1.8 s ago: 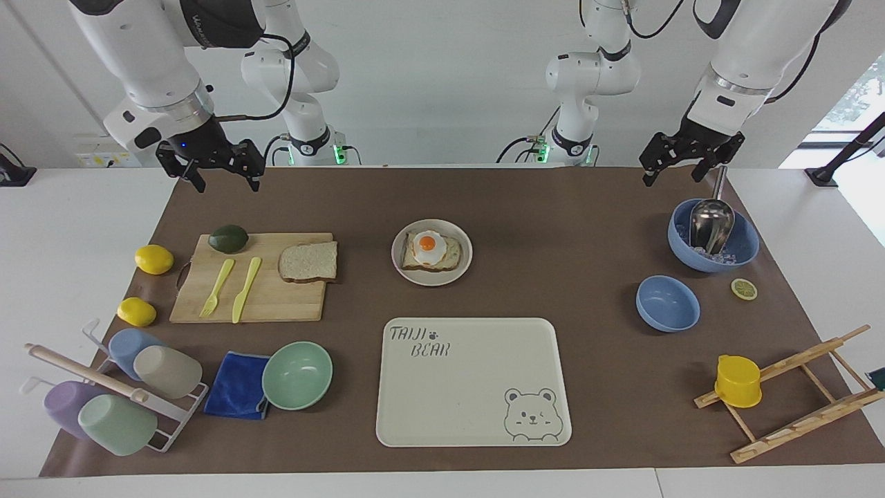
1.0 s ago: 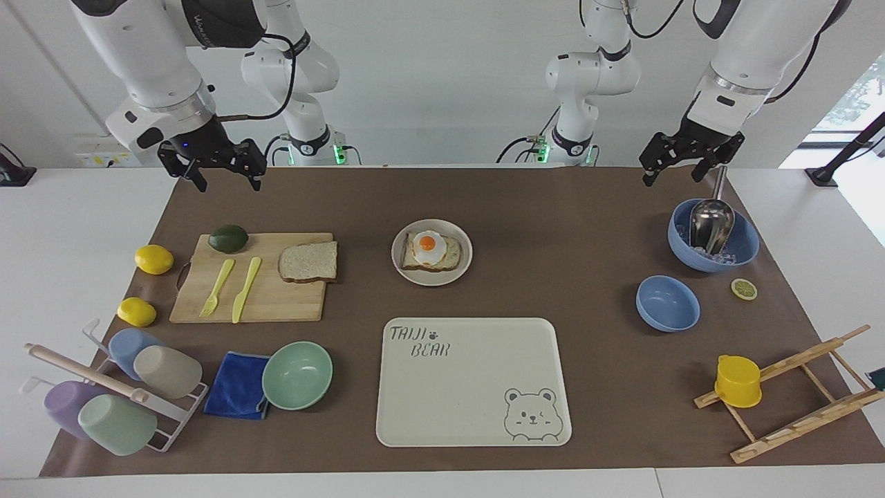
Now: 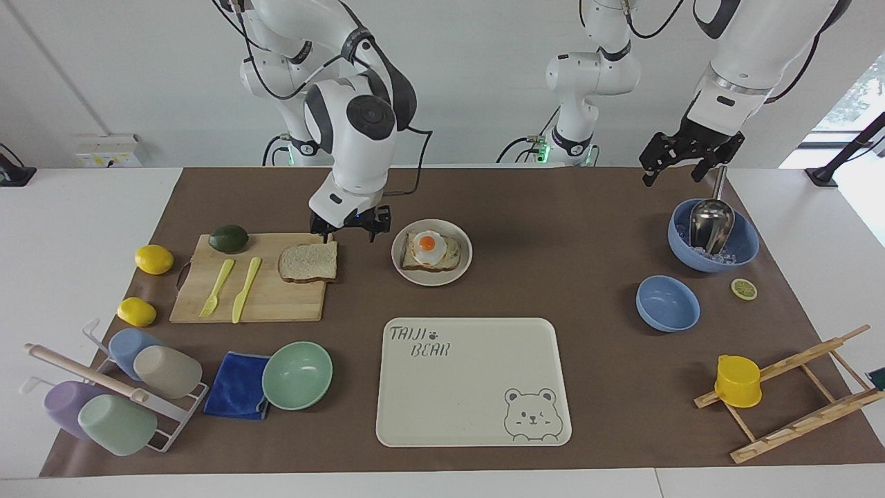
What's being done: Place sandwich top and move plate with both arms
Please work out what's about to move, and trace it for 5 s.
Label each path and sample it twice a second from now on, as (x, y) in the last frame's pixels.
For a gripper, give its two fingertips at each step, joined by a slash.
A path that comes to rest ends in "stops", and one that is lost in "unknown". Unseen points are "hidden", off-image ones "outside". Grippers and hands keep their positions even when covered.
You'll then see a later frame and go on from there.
top bread slice: (308, 261) (308, 261) (308, 261) (308, 261) (308, 261) (305, 263) (331, 248) (372, 238) (400, 239) (418, 242) (424, 243)
robot's right gripper: (326, 240)/(368, 239) (329, 256)/(366, 256) (322, 257)/(357, 257) (316, 262)/(349, 261) (317, 263)/(338, 263) (325, 262)/(329, 261) (344, 242)/(348, 243) (389, 229)/(393, 229) (411, 229)/(415, 228) (434, 232)/(437, 232) (436, 234)/(439, 234)

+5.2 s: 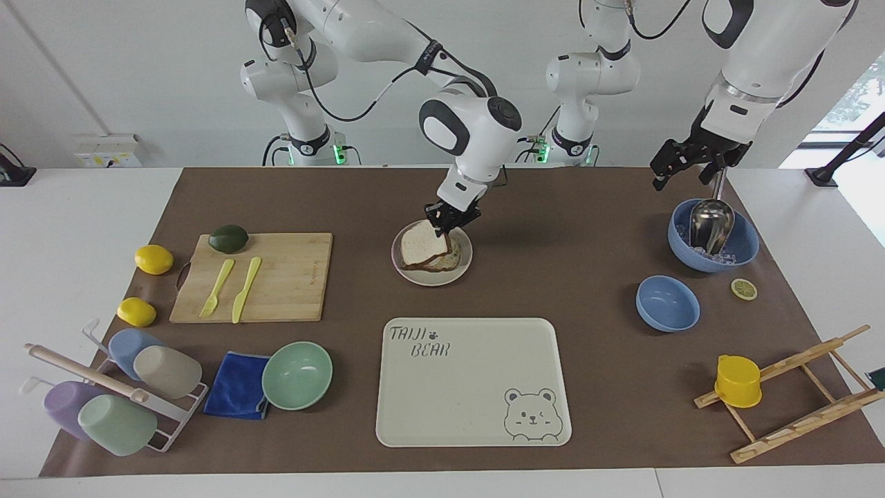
robot's left gripper: (660, 186)/(703, 180) (659, 188)/(702, 182) (658, 192)/(701, 186) (630, 213)/(670, 210) (557, 240)/(595, 239) (497, 256)/(533, 256) (479, 255)/(514, 257) (468, 252)/(502, 255) (461, 245)/(493, 249) (459, 245)/(487, 248) (460, 246)/(483, 249)
robot's right gripper: (438, 235)/(442, 235) (434, 236)/(454, 234) (433, 232)/(462, 230) (377, 228)/(420, 230) (265, 198)/(313, 201) (239, 192)/(289, 191) (220, 190)/(270, 187) (214, 186)/(264, 184) (205, 187)/(254, 186) (197, 193)/(247, 191) (191, 196)/(242, 193)

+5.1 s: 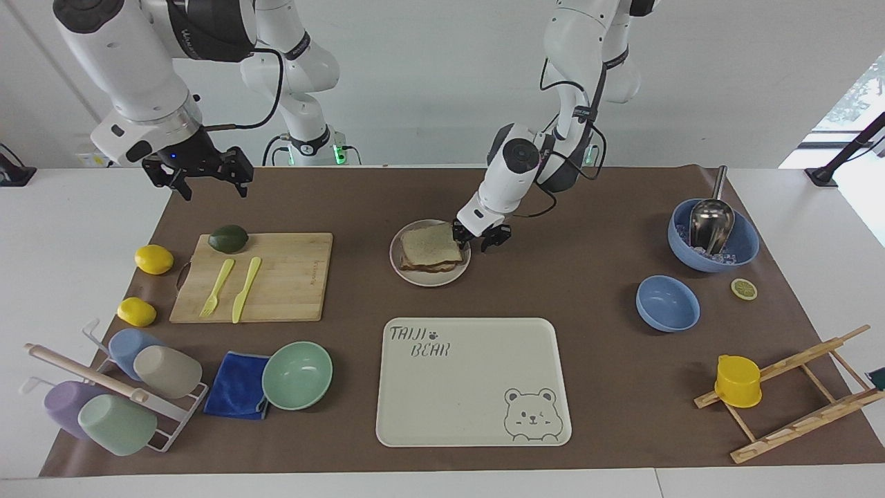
top bread slice: (430, 245) (430, 245) (427, 242) (432, 247) (445, 265) (459, 291) (471, 332) (477, 355) (483, 363) stops
round white plate: (430, 253) (430, 253) (427, 249) (433, 252) (447, 271) (459, 297) (470, 336) (476, 360) (481, 368) stops
bottom bread slice: (430, 255) (430, 255) (427, 252) (432, 255) (447, 273) (460, 298) (471, 338) (477, 361) (482, 368) stops
robot's left gripper: (459, 246)/(480, 248) (460, 246)/(468, 247) (464, 247)/(465, 247) (466, 248)/(468, 248) (493, 255)/(494, 255) (507, 279)/(508, 279) (511, 318)/(512, 318) (516, 339)/(518, 338) (519, 344)/(520, 344) (522, 350)/(541, 342) (569, 329)/(598, 314)

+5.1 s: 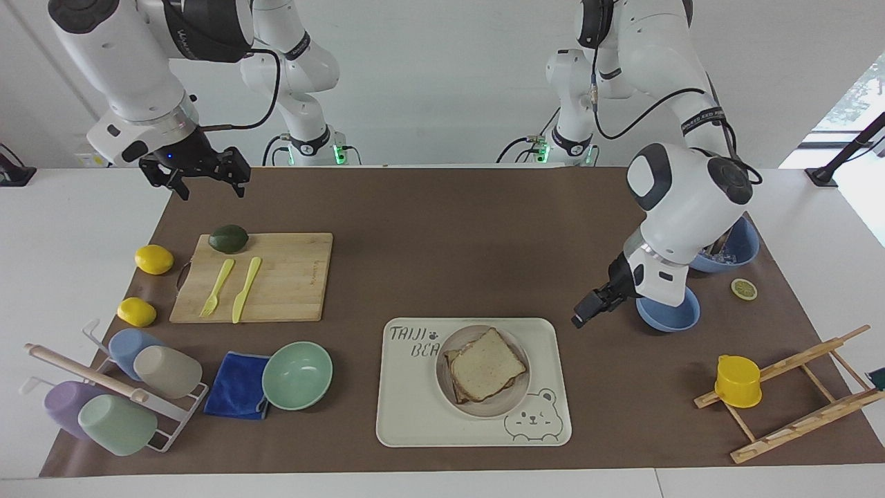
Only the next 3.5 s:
robot's left gripper: (578, 323)/(607, 308) (620, 281)/(653, 266) (663, 223)/(703, 212) (662, 162)/(707, 157) (654, 158)/(700, 155) (645, 172)/(691, 169) stops

